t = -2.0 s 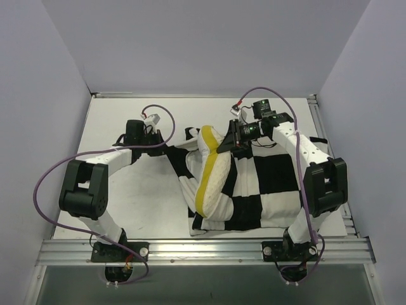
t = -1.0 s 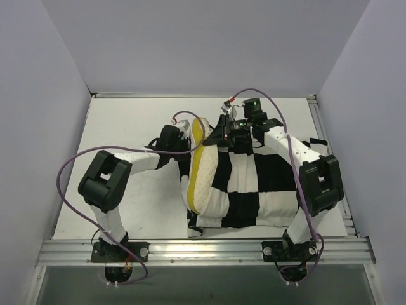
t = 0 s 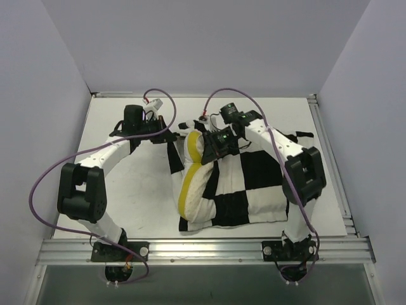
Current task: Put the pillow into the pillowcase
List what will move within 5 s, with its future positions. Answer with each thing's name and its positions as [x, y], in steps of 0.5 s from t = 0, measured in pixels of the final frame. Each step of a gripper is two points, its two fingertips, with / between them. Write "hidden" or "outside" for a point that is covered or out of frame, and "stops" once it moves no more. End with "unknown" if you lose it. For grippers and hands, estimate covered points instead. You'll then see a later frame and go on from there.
white pillow with yellow band: [223, 174] [222, 174] [222, 174] [222, 175] [222, 173] [222, 166] [221, 158] stops
black and white checkered pillowcase: [241, 177] [240, 176] [239, 176] [238, 177] [237, 174] [233, 165] [229, 157] stops
robot's left gripper: [176, 138]/[176, 138] [180, 135]/[180, 135] [176, 150]/[176, 150] [178, 148]/[178, 148] [177, 155]/[177, 155] [181, 151]/[181, 151] [162, 133]/[172, 135] [167, 161]/[172, 167] [170, 162]/[178, 165] [177, 165]/[177, 165] [179, 163]/[179, 163]
robot's right gripper: [203, 164]/[204, 164] [193, 168]/[195, 167] [192, 159]/[202, 159] [191, 183]/[204, 180] [191, 179]/[193, 179] [194, 164]/[197, 164] [190, 159]/[192, 159] [191, 160]/[193, 160] [190, 161]/[192, 161] [184, 167]/[200, 164] [181, 191]/[198, 174]

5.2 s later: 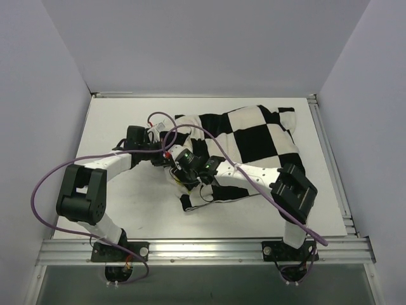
white pillow with yellow band: [223, 156] [225, 146] hidden hidden hidden hidden [213, 147] hidden hidden hidden hidden
black and white checkered pillowcase: [231, 154] [230, 145] [221, 142] [216, 146] [212, 151] [210, 151] [212, 150] [213, 151] [214, 146] [212, 136] [207, 133]
robot's left gripper: [179, 163]/[179, 163] [176, 167]/[176, 167] [179, 156]/[179, 156] [178, 149]/[178, 149] [175, 149]/[175, 149] [167, 153]/[167, 153] [191, 158]/[191, 158] [151, 152]/[159, 150] [192, 179]/[194, 179] [154, 143]/[161, 137] [134, 161]/[148, 162]
robot's right gripper: [187, 183]/[193, 175] [201, 159]/[204, 158] [184, 167]/[187, 167] [170, 168]/[180, 170] [165, 174]/[166, 174] [193, 155]/[194, 156] [188, 167]/[189, 167] [180, 169]/[181, 170] [181, 157]/[182, 158] [174, 152]/[175, 152] [167, 140]/[179, 140]

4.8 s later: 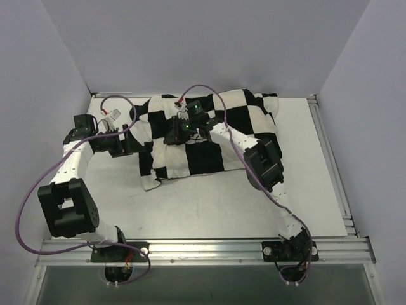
black and white checkered pillowcase: [207, 133] [206, 133] [206, 133] [209, 131] [207, 144] [206, 157] [208, 165] [209, 165] [209, 165] [213, 166] [213, 166]
robot's left gripper: [134, 152]/[145, 149] [145, 181]/[157, 192] [147, 174]/[158, 187] [139, 170]/[139, 170] [127, 134]/[127, 134] [99, 79]/[99, 79] [125, 107]/[132, 109] [106, 135]/[119, 139] [119, 190]/[127, 196] [107, 205]/[110, 207] [140, 179]/[146, 186]
robot's right gripper: [164, 142]/[167, 142] [249, 132]/[266, 134] [267, 168]/[285, 171] [287, 166]/[289, 167] [312, 134]/[314, 134] [374, 76]/[378, 76] [302, 108]/[315, 107] [300, 147]/[321, 144] [279, 197]/[293, 196] [304, 195]/[306, 195] [266, 168]/[278, 163]

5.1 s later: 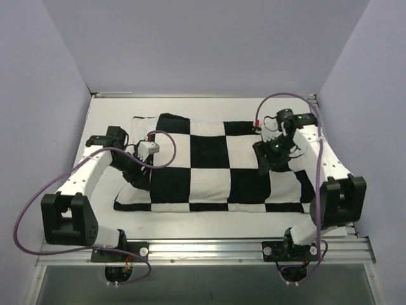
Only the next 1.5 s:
black and white checkered pillowcase: [213, 166] [213, 141] [214, 132] [214, 132]
robot's left gripper: [144, 182]/[150, 189] [154, 155]/[163, 158] [136, 145]/[152, 151] [138, 173]/[155, 181]
robot's right gripper: [260, 174]/[271, 170] [253, 152]/[267, 150] [264, 156]/[286, 152] [256, 187]/[277, 182]

